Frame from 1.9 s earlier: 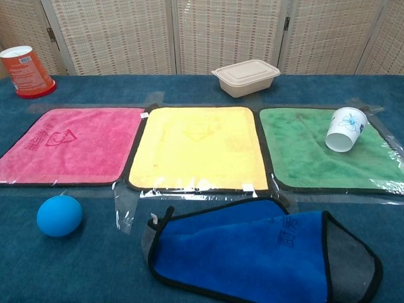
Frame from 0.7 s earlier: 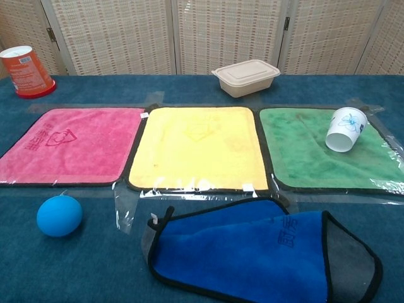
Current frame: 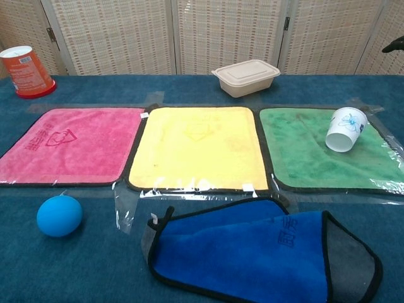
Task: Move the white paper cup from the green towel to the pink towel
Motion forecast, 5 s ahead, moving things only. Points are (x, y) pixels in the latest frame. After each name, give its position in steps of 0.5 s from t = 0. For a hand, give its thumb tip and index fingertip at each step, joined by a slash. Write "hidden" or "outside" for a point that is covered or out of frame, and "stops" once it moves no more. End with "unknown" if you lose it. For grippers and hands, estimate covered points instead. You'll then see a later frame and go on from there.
white paper cup with blue flowers: (346, 129) (344, 129) (333, 129) (333, 128) (347, 130) (345, 129) (343, 128) (301, 112) (263, 107) (258, 107) (268, 107)
right robot hand: (403, 104)/(383, 51) (379, 112)/(351, 63) (348, 112)/(318, 66) (286, 106)/(256, 49) (348, 98)/(310, 40) (387, 121)/(347, 69) (363, 135)/(327, 87) (309, 126)/(273, 76) (295, 117)/(260, 63) (300, 116)/(269, 63) (305, 113)/(280, 69)

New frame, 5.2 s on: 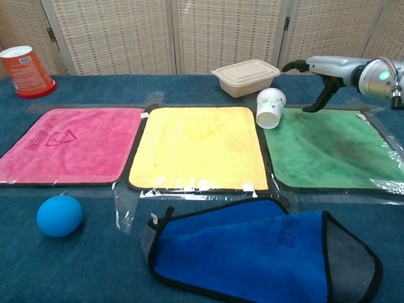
white paper cup with blue flowers: (270, 107) (261, 107) (260, 107) (256, 111) (244, 117) (247, 122) (250, 124) (240, 123) (221, 124) (205, 129) (205, 129)
right robot hand: (303, 110)/(282, 70) (300, 120)/(280, 84) (286, 125)/(266, 89) (274, 129)/(250, 90) (258, 139)/(224, 96) (271, 119)/(234, 70) (284, 119)/(249, 71) (267, 127)/(235, 80) (245, 126)/(213, 78) (245, 117)/(209, 65) (312, 94)/(273, 35)

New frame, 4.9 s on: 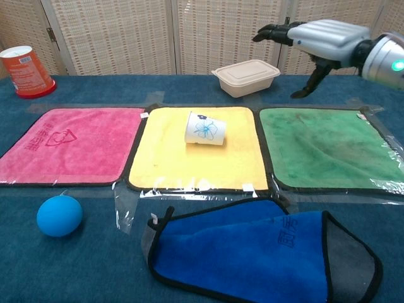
white paper cup with blue flowers: (205, 129) (205, 129) (205, 129) (205, 129) (205, 129) (205, 129) (204, 129) (181, 129) (148, 126) (142, 129) (139, 128)
left robot hand: outside (0, 79)/(46, 63) (127, 88)/(177, 80) (194, 98)/(232, 100) (217, 111)/(243, 119) (222, 119)/(239, 129) (222, 126)/(229, 136) (199, 117)/(205, 128) (151, 91)/(156, 103) (151, 82)/(163, 95) (160, 111)/(176, 118)
right robot hand: (292, 96)/(253, 40) (395, 86)/(351, 18) (403, 95)/(373, 29) (403, 101)/(379, 36) (403, 106)/(383, 42) (403, 109)/(380, 44) (403, 109)/(387, 44) (403, 107)/(388, 42) (403, 103)/(389, 37) (403, 102)/(388, 37) (403, 105)/(390, 40)

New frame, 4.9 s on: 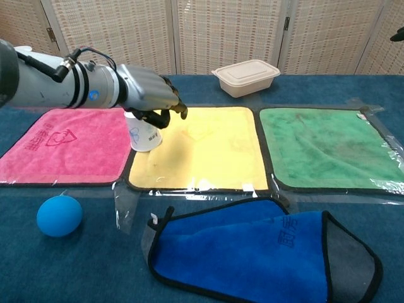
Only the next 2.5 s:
white paper cup with blue flowers: (142, 129) (127, 127) (107, 126) (101, 129) stops
left robot hand: (166, 112)/(183, 118) (138, 110)/(150, 118) (103, 104)/(112, 113) (80, 85)/(96, 96) (37, 70)/(41, 59) outside
right robot hand: (403, 105)/(391, 40) (403, 107)/(386, 42) (403, 107)/(379, 43) (403, 105)/(383, 40) outside outside

